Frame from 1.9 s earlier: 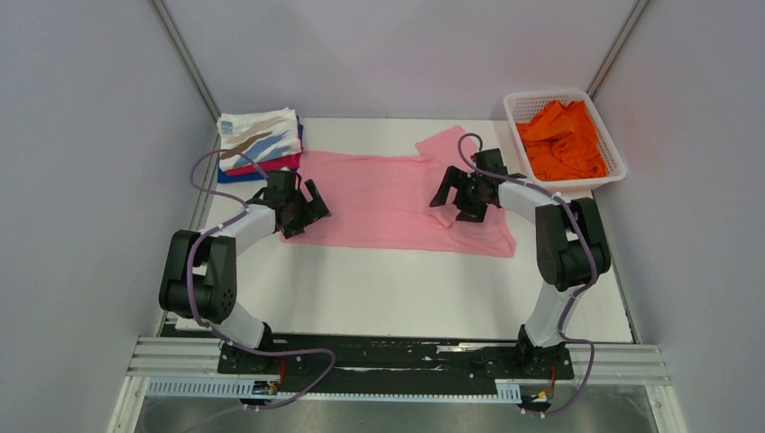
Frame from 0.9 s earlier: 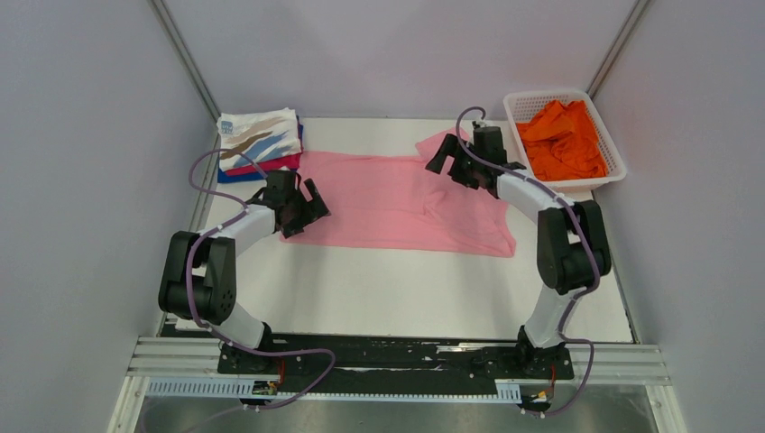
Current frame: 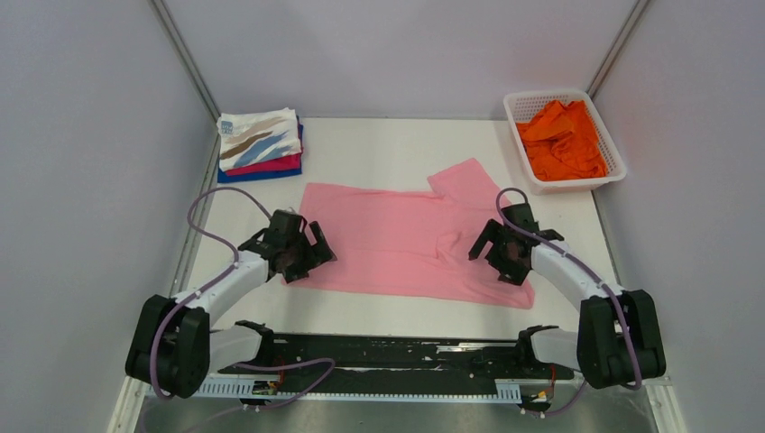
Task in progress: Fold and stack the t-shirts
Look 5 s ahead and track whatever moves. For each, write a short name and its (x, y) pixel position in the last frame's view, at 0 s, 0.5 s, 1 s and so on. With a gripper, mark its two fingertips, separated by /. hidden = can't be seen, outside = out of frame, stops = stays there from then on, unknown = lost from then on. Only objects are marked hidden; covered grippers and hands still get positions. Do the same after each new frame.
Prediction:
robot's left gripper: (308, 273)/(334, 258) (301, 267)/(329, 250) (292, 229)/(319, 212) (294, 201)/(317, 188) (296, 197)/(314, 189) (307, 198)/(315, 194) (307, 200)/(307, 200) stops
robot's right gripper: (471, 258)/(501, 277) (459, 244)/(488, 260) (422, 220)/(449, 234) (440, 198)/(469, 213) (453, 198)/(483, 212) (460, 196)/(491, 211) (467, 192)/(498, 207) (456, 153)/(481, 160) (457, 164)/(475, 167) (473, 171)/(473, 172) (482, 179)/(483, 179)

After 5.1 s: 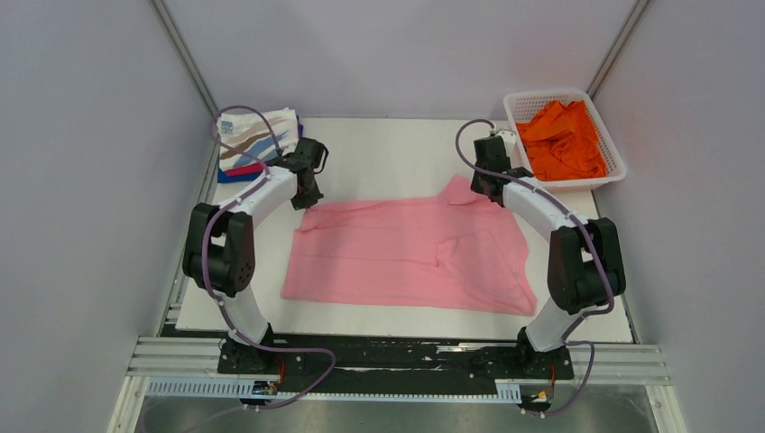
pink t-shirt: (414, 252) (411, 261) (409, 267) (409, 268) (409, 268) (409, 268) (406, 267) (403, 267) (402, 265) (393, 248) (389, 227)
robot's left gripper: (307, 206)/(307, 206) (299, 221)/(299, 221) (297, 218)/(297, 218) (294, 232)/(298, 231) (274, 239)/(306, 225) (306, 251)/(335, 239) (300, 248)/(328, 236) (295, 249)/(324, 237) (310, 238)/(339, 227) (324, 259)/(351, 250) (364, 287)/(388, 285)
robot's right gripper: (483, 185)/(484, 185) (494, 213)/(495, 213) (504, 240)/(505, 240) (491, 258)/(492, 259) (459, 269)/(495, 280) (441, 245)/(472, 256) (415, 266)/(444, 267) (395, 293)/(422, 281) (447, 269)/(474, 288) (443, 208)/(467, 229) (408, 148)/(430, 155)

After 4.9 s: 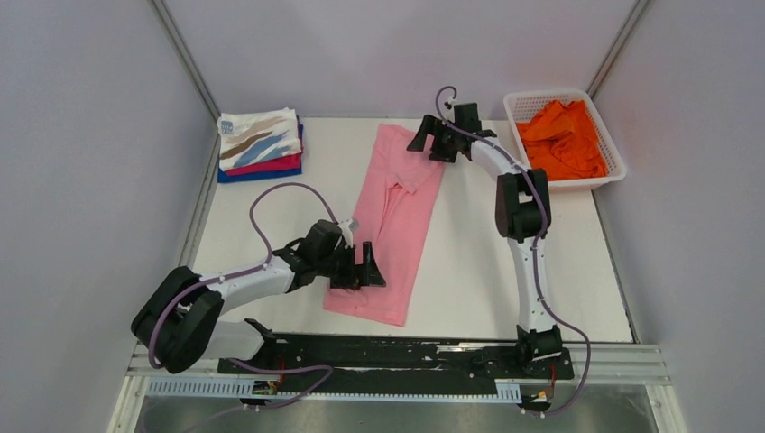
pink t-shirt: (388, 227) (390, 224) (390, 224) (390, 224) (390, 224) (390, 224) (390, 232) (393, 215) (393, 204) (393, 198) (393, 197)
robot's left gripper: (360, 287)/(385, 285) (360, 279)/(386, 280) (321, 292)/(350, 291) (318, 308)/(346, 309) (324, 303)/(344, 305) (332, 304)/(338, 305) (335, 315)/(335, 315) (357, 277)/(357, 277) (360, 226)/(360, 226) (363, 201)/(363, 201) (348, 189)/(373, 180)
robot's right gripper: (410, 150)/(433, 158) (407, 154)/(432, 154) (416, 213)/(445, 218) (402, 283)/(430, 282) (400, 318)/(422, 314) (403, 324)/(408, 323) (412, 335)/(413, 335) (402, 297)/(403, 297) (409, 244)/(410, 244) (422, 220)/(422, 220) (426, 196)/(434, 200)

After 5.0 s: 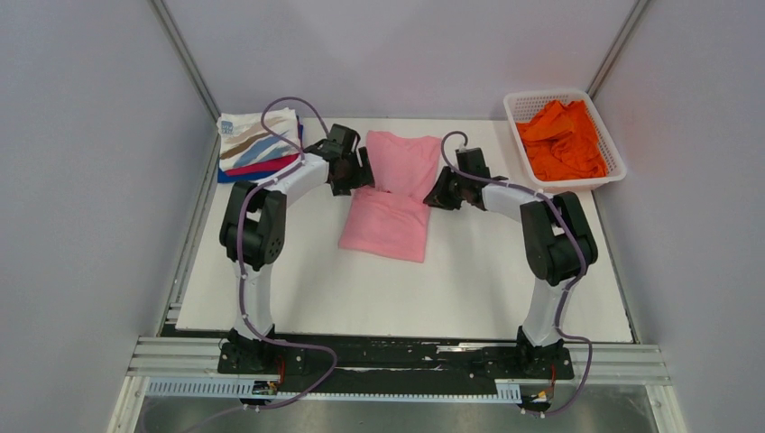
pink t-shirt: (393, 197) (393, 197) (393, 197) (393, 197) (394, 204) (394, 216) (394, 216) (394, 206) (394, 198) stops
robot's left gripper: (351, 192)/(372, 185) (333, 205)/(361, 195) (330, 251)/(354, 242) (348, 249)/(352, 247) (352, 249)/(352, 249) (347, 260)/(347, 260) (349, 227)/(349, 227) (355, 179)/(355, 179) (363, 160)/(368, 159) (352, 167)/(379, 160) (359, 193)/(384, 185)
robot's right gripper: (426, 200)/(430, 202) (420, 202)/(445, 211) (408, 253)/(431, 259) (411, 257)/(422, 261) (415, 260)/(415, 260) (417, 286)/(418, 286) (430, 240)/(430, 240) (438, 194)/(439, 194) (443, 176)/(447, 178) (426, 163)/(450, 172) (401, 180)/(421, 189)

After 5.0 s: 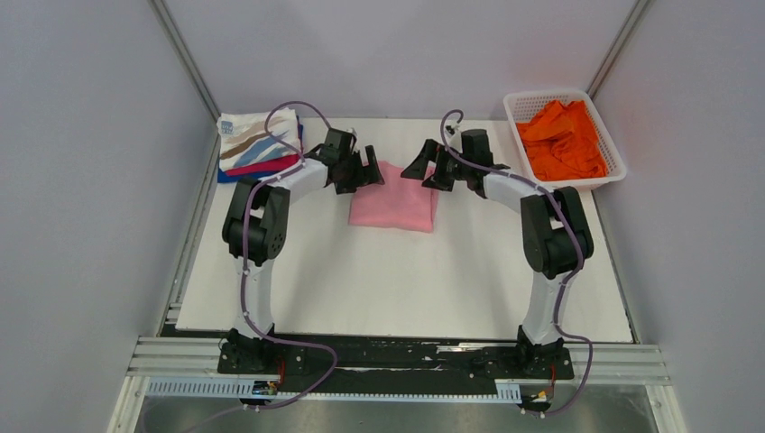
pink t-shirt: (394, 197) (400, 232) (407, 252) (408, 252) (408, 252) (410, 252) (412, 250) (416, 250) (416, 250) (418, 250) (425, 249)
robot's left gripper: (359, 191)/(384, 183) (360, 239)/(386, 232) (346, 228)/(375, 223) (361, 215)/(377, 212) (377, 214)/(378, 214) (381, 213)/(381, 213) (385, 203)/(385, 203) (382, 207)/(397, 205) (371, 219)/(397, 219) (382, 232)/(398, 234) (403, 229)/(403, 229)
robot's right gripper: (403, 174)/(423, 183) (399, 244)/(421, 252) (426, 230)/(452, 236) (440, 219)/(455, 225) (441, 225)/(448, 228) (444, 217)/(445, 218) (455, 217)/(456, 218) (464, 223)/(476, 229) (478, 198)/(505, 214) (486, 213)/(514, 229) (487, 215)/(515, 232)

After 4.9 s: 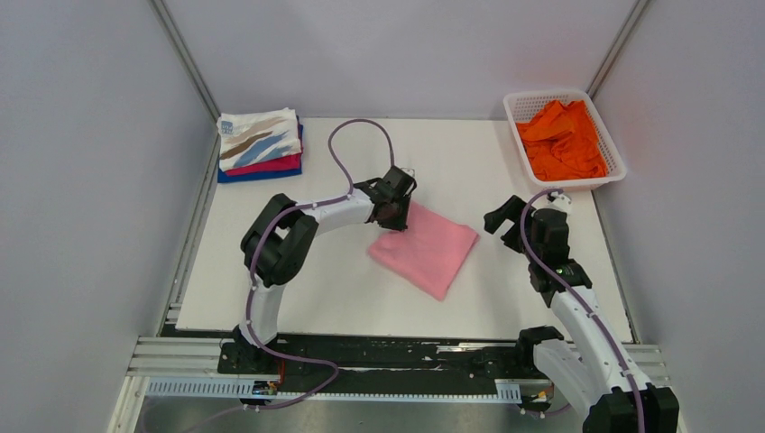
pink t-shirt: (424, 249) (393, 219) (345, 175) (320, 141) (307, 115) (296, 93) (270, 99) (260, 132) stops
robot's left gripper: (402, 229)/(403, 230) (372, 206)/(372, 206) (321, 154)/(321, 154) (303, 121)/(303, 121) (296, 101)/(296, 101) (288, 76)/(288, 76) (260, 87)/(260, 87) (224, 103)/(249, 106) (243, 124)/(272, 125) (275, 137)/(303, 135) (277, 114)/(308, 112)

